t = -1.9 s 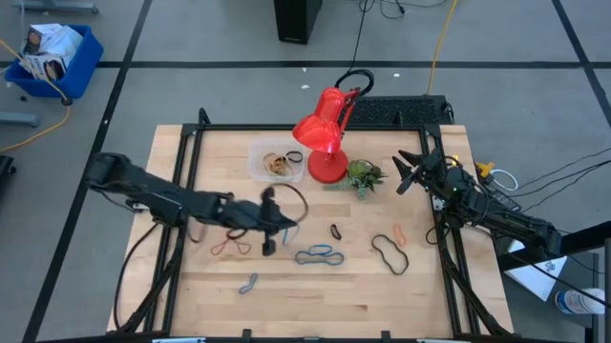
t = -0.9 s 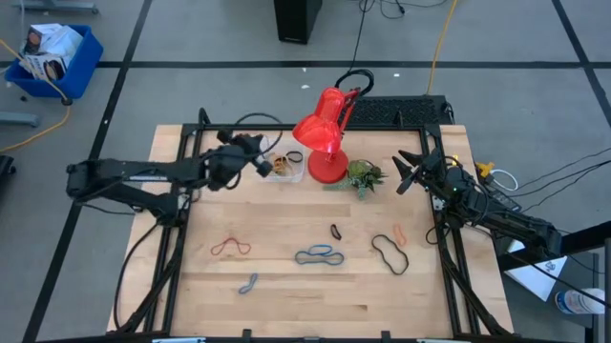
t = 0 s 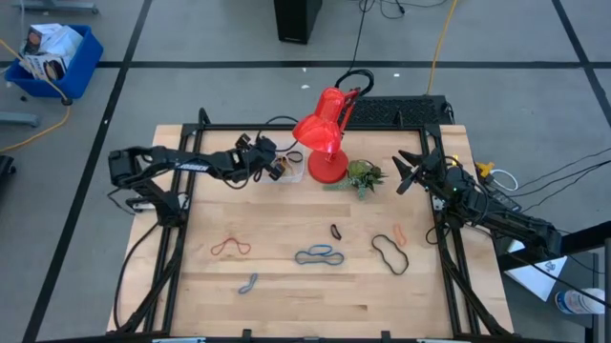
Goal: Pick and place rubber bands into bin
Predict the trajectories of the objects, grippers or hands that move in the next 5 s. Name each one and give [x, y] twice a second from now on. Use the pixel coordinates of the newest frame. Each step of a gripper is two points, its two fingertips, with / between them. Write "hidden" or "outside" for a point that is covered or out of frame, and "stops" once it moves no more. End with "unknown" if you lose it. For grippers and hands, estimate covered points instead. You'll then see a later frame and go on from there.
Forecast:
robot's left gripper: [271, 149]/[271, 150] [273, 157]/[274, 157] [273, 156]/[275, 159] [272, 156]/[276, 160] [275, 150]/[281, 158] [255, 201]/[257, 209] [236, 227]/[237, 235] [229, 233]/[230, 241] [230, 237]/[231, 244] stops

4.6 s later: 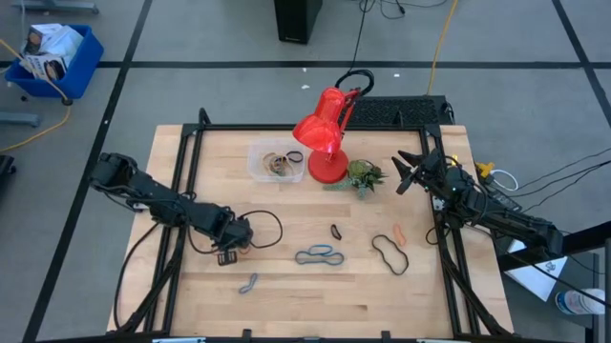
red rubber band: [230, 247] [232, 248] [261, 214] [260, 169] hidden hidden hidden hidden hidden [276, 158] [276, 158]
robot's left gripper: [231, 238]/[231, 242] [234, 239]/[234, 239] [256, 207]/[256, 207] [256, 156]/[256, 156] [269, 139]/[269, 139] [273, 148]/[273, 149] [276, 154]/[277, 155] [277, 154]/[279, 156] [273, 143]/[279, 151] [267, 174]/[270, 183] [262, 224]/[263, 234]

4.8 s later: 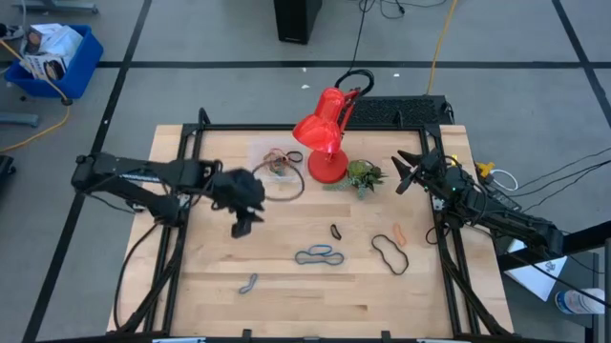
robot's left gripper: [263, 209]/[263, 220] [257, 245]/[259, 256] [251, 269]/[254, 280] [252, 275]/[257, 284] [251, 275]/[255, 281] [253, 275]/[253, 276] [265, 249]/[265, 250] [267, 169]/[267, 169] [265, 149]/[265, 149] [275, 154]/[275, 154] [278, 154]/[279, 155]

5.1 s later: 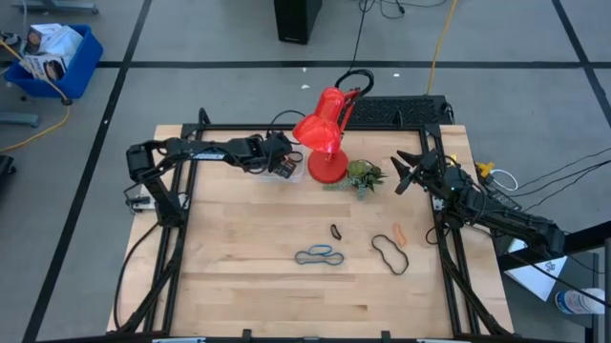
robot's left gripper: [278, 154]/[279, 155] [276, 155]/[278, 156] [274, 153]/[281, 159] [265, 146]/[276, 155] [257, 166]/[264, 176] [249, 168]/[254, 178] [250, 172]/[255, 182] stops
robot's right gripper: [393, 158]/[398, 152] [393, 158]/[398, 152] [393, 158]/[398, 152] [392, 160]/[397, 155] [386, 167]/[391, 161] [378, 179]/[380, 171] [391, 212]/[394, 204] [398, 228]/[404, 222] [395, 238]/[400, 233] [403, 235]/[404, 235] [398, 232]/[398, 232]

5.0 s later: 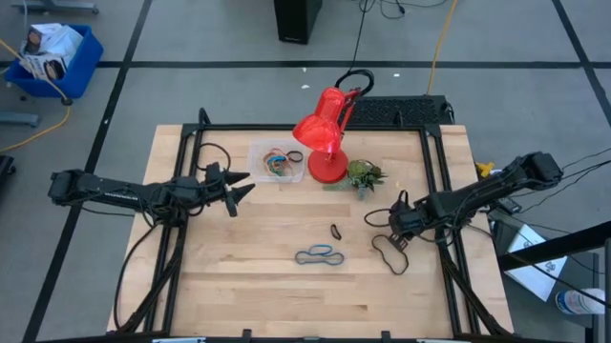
orange rubber band: hidden hidden hidden [327, 183] [304, 175] [288, 165] [284, 164] stops
robot's right gripper: [398, 232]/[398, 232] [378, 204]/[378, 204] [357, 185]/[357, 185] [329, 176]/[329, 176] [304, 169]/[304, 169] [289, 156]/[289, 156] [290, 154]/[290, 154] [290, 156]/[291, 154] [288, 161]/[291, 154] [315, 200]/[315, 191] [334, 224]/[334, 216]

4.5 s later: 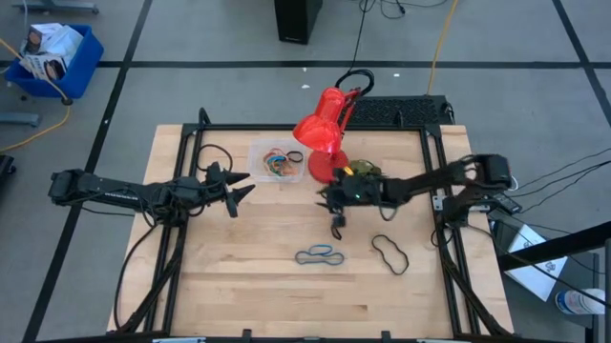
small black rubber band: [335, 232] [335, 232] [335, 232] [335, 232] [335, 232] [334, 227] [333, 206] [337, 188] [313, 180] [294, 164] [294, 160]
robot's right gripper: [315, 200]/[315, 191] [334, 224]/[334, 216] [336, 226]/[337, 219] [334, 233]/[334, 226] [334, 232]/[335, 227] [335, 229]/[335, 228] [334, 199]/[334, 199] [339, 187]/[339, 187] [308, 179]/[308, 179] [293, 158]/[293, 158] [294, 156]/[294, 156]

